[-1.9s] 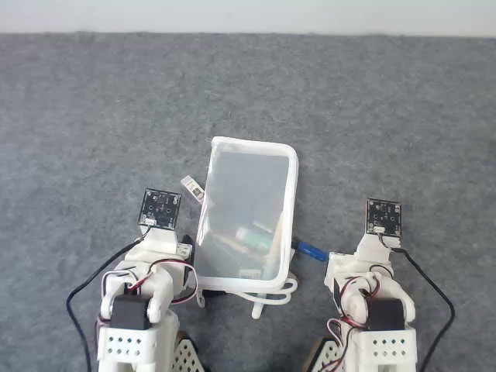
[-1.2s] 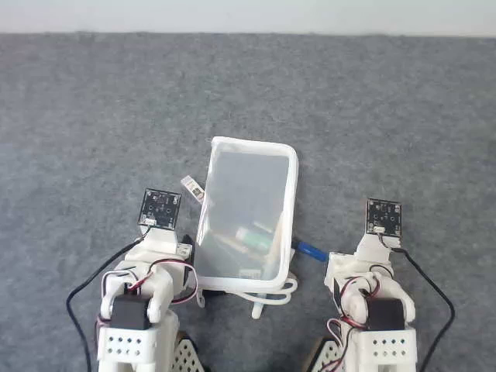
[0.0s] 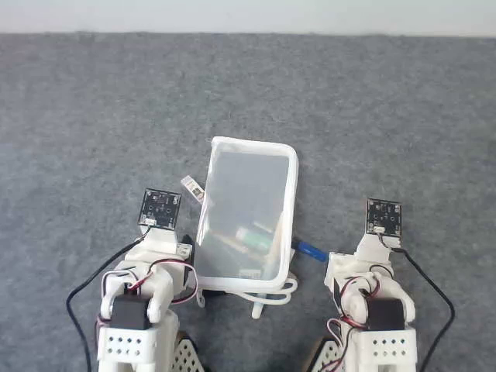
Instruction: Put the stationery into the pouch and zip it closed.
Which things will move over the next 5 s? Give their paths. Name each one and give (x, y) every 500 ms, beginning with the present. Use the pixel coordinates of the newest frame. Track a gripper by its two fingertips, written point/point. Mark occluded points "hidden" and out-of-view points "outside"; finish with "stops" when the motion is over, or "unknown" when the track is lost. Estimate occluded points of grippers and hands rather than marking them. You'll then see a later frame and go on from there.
translucent white zipper pouch: (245, 215) (245, 215) (245, 215) (245, 215) (245, 215) (245, 215) (245, 215) (245, 215) (245, 215) (243, 211) (238, 201)
left gripper: (179, 235)/(186, 236) (171, 234)/(178, 235) (147, 231)/(154, 230) (133, 231)/(140, 229) stops
right gripper: (359, 253)/(367, 253) (359, 253)/(367, 253) (359, 253)/(367, 253) (347, 253)/(355, 251) (329, 246)/(344, 234) (306, 252)/(323, 229) (282, 263)/(300, 227) (258, 273)/(277, 226) (250, 283)/(271, 239) (254, 273)/(274, 224) (263, 244)/(284, 189)

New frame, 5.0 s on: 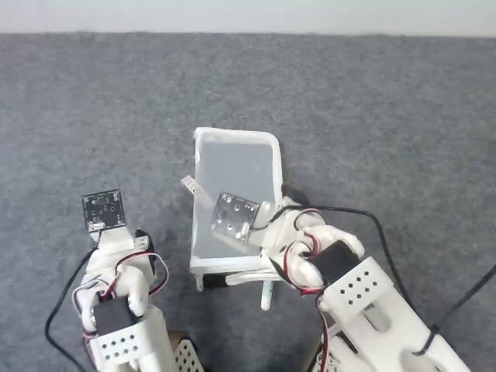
translucent white zipper pouch: (238, 201) (238, 201) (238, 201) (238, 199) (236, 197) (235, 195) (235, 198) (234, 197) (229, 190) (232, 177) (231, 177)
pastel pink and blue pen: (270, 257) (270, 257) (270, 257) (269, 259) (274, 257) (276, 254) (271, 259) (269, 261) (270, 260) hidden (319, 232)
right gripper: (263, 244)/(284, 189) (254, 260)/(272, 203) (250, 288)/(271, 243) (250, 284)/(270, 243) (260, 261)/(281, 223) (279, 229)/(297, 198) (256, 262)/(278, 222) (251, 285)/(270, 245) (257, 272)/(274, 229) (277, 243)/(297, 199) (278, 237)/(296, 205)

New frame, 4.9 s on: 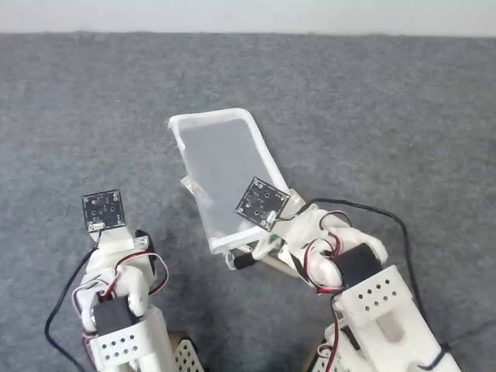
left gripper: (132, 231)/(139, 229) (132, 231)/(139, 229) (132, 231)/(139, 229) (132, 231)/(139, 229) (132, 231)/(139, 229) (132, 231)/(139, 229) (132, 231)/(139, 229) (132, 231)/(139, 229) (132, 231)/(139, 229) (127, 228)/(143, 224) (120, 222)/(150, 216)
right gripper: (279, 235)/(296, 203) (275, 247)/(297, 211) (272, 259)/(298, 219) (263, 265)/(290, 226) (247, 264)/(268, 231) (235, 268)/(250, 241) (239, 267)/(253, 243) (245, 265)/(256, 246) (247, 263)/(252, 253) (247, 255)/(251, 248) (248, 243)/(253, 237)

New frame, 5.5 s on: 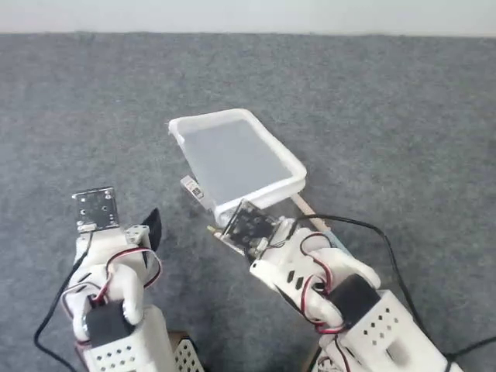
translucent white zipper pouch: (236, 164) (235, 159) (234, 157) (233, 155) (226, 152) (211, 157) (208, 159) (208, 159) (212, 161) (219, 165) (216, 173)
left gripper: (113, 217)/(157, 208) (135, 200)/(198, 198) (160, 196)/(224, 203) (161, 190)/(220, 195) (161, 186)/(197, 189) (153, 188)/(165, 190) (150, 188)/(158, 191) (151, 188)/(158, 191) (150, 189)/(169, 193) (149, 191)/(193, 200) (151, 193)/(183, 203)
right gripper: (249, 232)/(254, 226) (245, 214)/(250, 209) (245, 211)/(250, 206) (244, 211)/(250, 206) (243, 213)/(248, 207) (249, 206)/(254, 201) (260, 198)/(266, 193) (275, 193)/(281, 188) (286, 190)/(293, 185) (279, 200)/(285, 195) (274, 214)/(282, 207)

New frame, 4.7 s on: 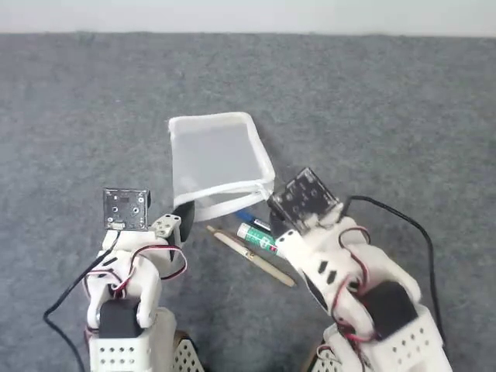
translucent white zipper pouch: (219, 166) (215, 177) (198, 185) (194, 186) (190, 187) (188, 188) (188, 188) (188, 188) (185, 188) (180, 189) (174, 189)
left gripper: (150, 191)/(194, 200) (151, 194)/(175, 205) (143, 193)/(153, 199) (139, 194)/(149, 200) (135, 196)/(145, 200) (132, 197)/(142, 201) (132, 197)/(142, 201) (132, 197)/(142, 201) (130, 196)/(140, 200) (126, 195)/(135, 199) (121, 194)/(131, 198)
right gripper: (275, 206)/(281, 201) (273, 219)/(283, 211) (273, 219)/(296, 193) (278, 211)/(304, 188) (284, 203)/(313, 184) (288, 198)/(318, 181) (288, 203)/(312, 188) (291, 205)/(310, 193) (293, 206)/(307, 196) (293, 205)/(304, 198) (292, 204)/(301, 199)

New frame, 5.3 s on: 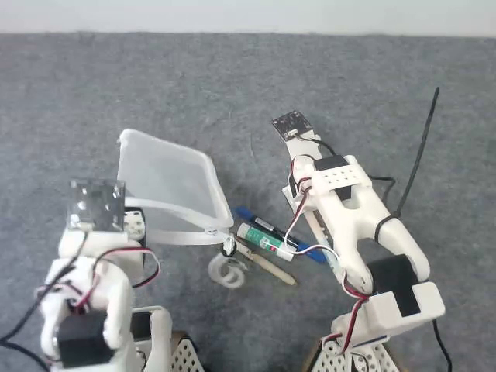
translucent white zipper pouch: (171, 190) (164, 186) (157, 171) (153, 163) (152, 173) (153, 174) (155, 173) stops
pastel pink and blue pen: (314, 232) (314, 232) (314, 232) (314, 232) (314, 232) (313, 224) (299, 211) (260, 202) (210, 199) (172, 185) (164, 169)
left gripper: (119, 194)/(128, 197) (108, 178)/(117, 180) (98, 160)/(107, 160) (93, 156)/(103, 156) (95, 160)/(104, 159) (98, 161)/(107, 160) (101, 160)/(110, 159) stops
right gripper: (292, 204)/(300, 199) (292, 204)/(300, 199) (292, 204)/(300, 199) (292, 204)/(300, 199) (292, 204)/(300, 199) (288, 192)/(296, 187) (270, 176)/(281, 169) (223, 167)/(238, 157) (167, 167)/(182, 153) (132, 155)/(147, 139) (131, 139)/(147, 123)

